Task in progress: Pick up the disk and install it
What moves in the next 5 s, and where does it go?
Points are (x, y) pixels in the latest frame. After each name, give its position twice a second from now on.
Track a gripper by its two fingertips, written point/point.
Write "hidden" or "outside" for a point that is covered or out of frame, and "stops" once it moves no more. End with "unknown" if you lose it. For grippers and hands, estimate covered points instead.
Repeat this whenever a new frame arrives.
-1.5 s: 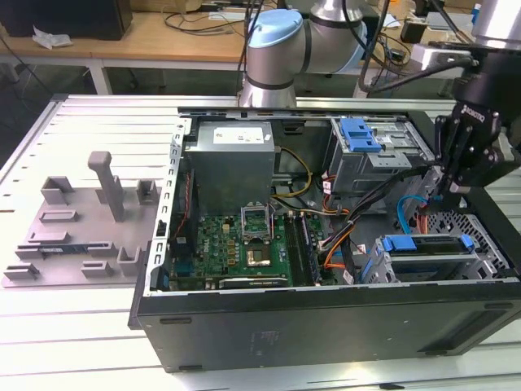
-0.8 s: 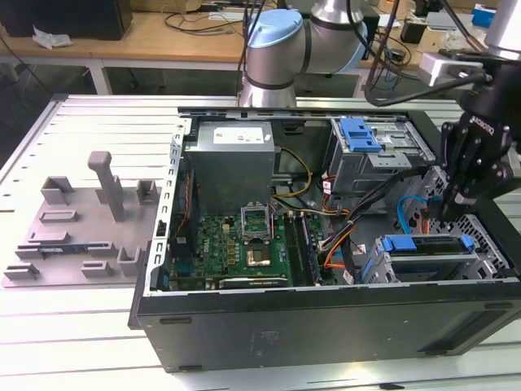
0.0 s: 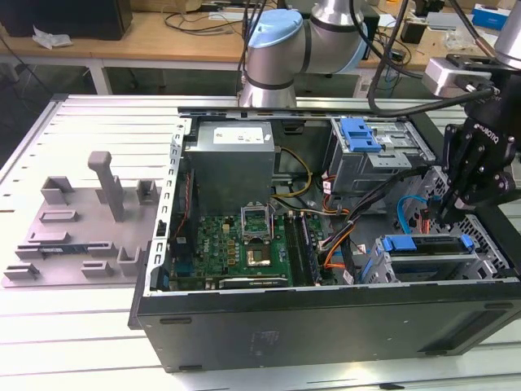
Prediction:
gripper: (448, 213)/(451, 217) (448, 213)/(450, 217) (449, 216)/(452, 220) (449, 215)/(451, 220) (450, 217)/(452, 222) stops

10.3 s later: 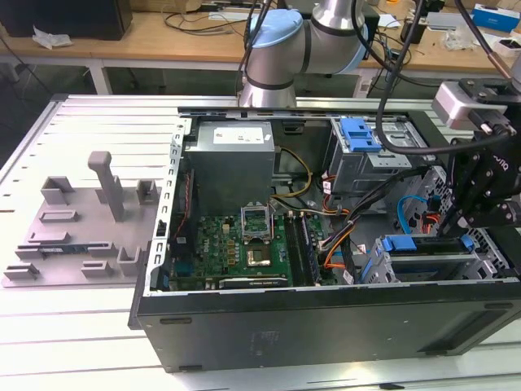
gripper: (450, 227)/(453, 231) (450, 228)/(452, 232) (449, 229)/(452, 233) (449, 230)/(451, 235) (447, 233)/(449, 238) (447, 222)/(454, 235) (452, 204)/(459, 217) (454, 187)/(462, 199) stops

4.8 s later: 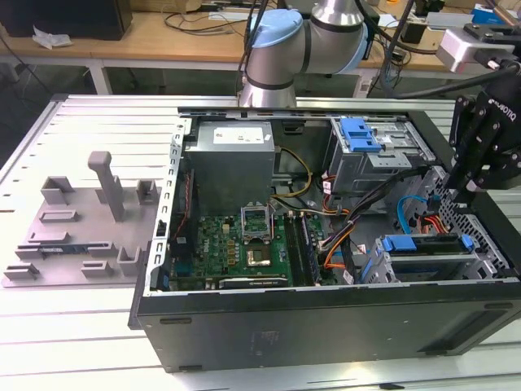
gripper: (454, 187)/(461, 199) (454, 187)/(461, 199) (452, 192)/(461, 202) (450, 190)/(460, 199) (445, 194)/(455, 202) (437, 192)/(446, 200) (436, 195)/(445, 203) (434, 197)/(444, 204) (431, 196)/(441, 203) stops

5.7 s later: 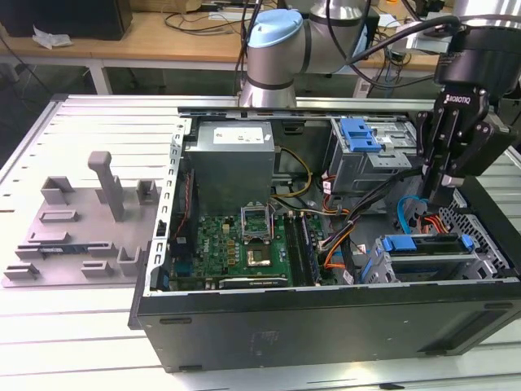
gripper: (429, 197)/(439, 204) (431, 198)/(441, 205) (431, 199)/(441, 205) (430, 198)/(440, 204) (433, 200)/(437, 202) (434, 202)/(437, 204) (439, 203)/(442, 205) (435, 202)/(438, 205) (430, 200)/(432, 203) (428, 202)/(430, 205) (430, 209)/(432, 212)

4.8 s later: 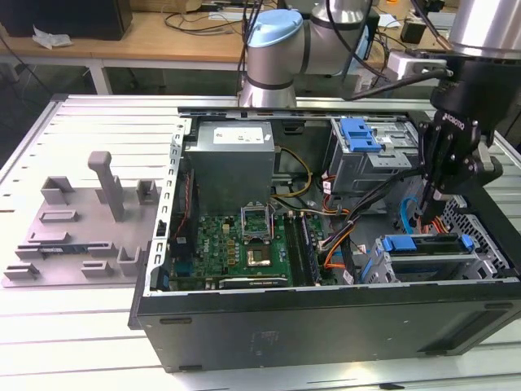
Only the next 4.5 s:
gripper: (429, 207)/(431, 210) (431, 211)/(433, 214) (432, 213)/(434, 216) (432, 221)/(434, 225) stops

